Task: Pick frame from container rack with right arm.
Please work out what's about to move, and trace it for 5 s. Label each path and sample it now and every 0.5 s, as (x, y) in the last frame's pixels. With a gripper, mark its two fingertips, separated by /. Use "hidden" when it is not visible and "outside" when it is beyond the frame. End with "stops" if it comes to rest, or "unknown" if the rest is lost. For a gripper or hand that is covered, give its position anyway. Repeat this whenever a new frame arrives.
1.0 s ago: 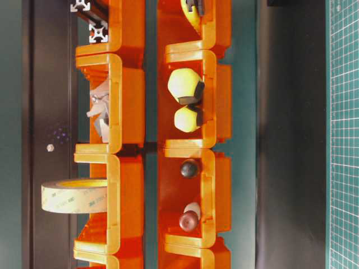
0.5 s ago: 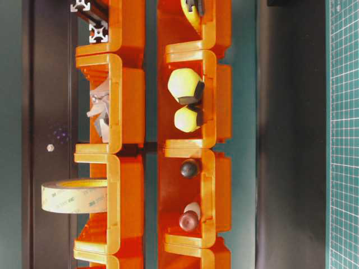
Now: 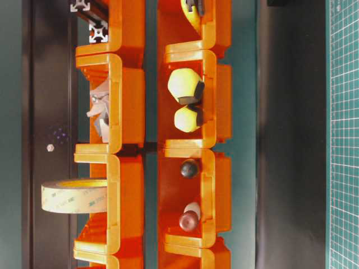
black aluminium extrusion frame: (101, 15) (101, 15) (101, 15) (101, 15) (101, 15) (101, 15) (98, 15) (41, 9) (16, 16) (130, 33) (281, 92)
black robot gripper: outside outside outside outside (64, 13)/(114, 8) (73, 13)/(116, 9) (76, 13)/(100, 8) outside outside outside (277, 92)/(312, 52)

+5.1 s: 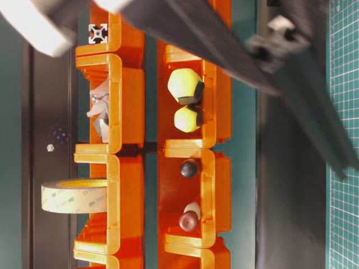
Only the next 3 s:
black aluminium extrusion frame: (311, 105) (331, 149) (352, 147) (358, 172) stops
black robot gripper: (277, 92)/(312, 52) (297, 140)/(329, 115) (333, 141)/(358, 117) (358, 125)/(358, 107) (358, 98)/(358, 78) (358, 71)/(358, 50) (225, 46)/(231, 33)

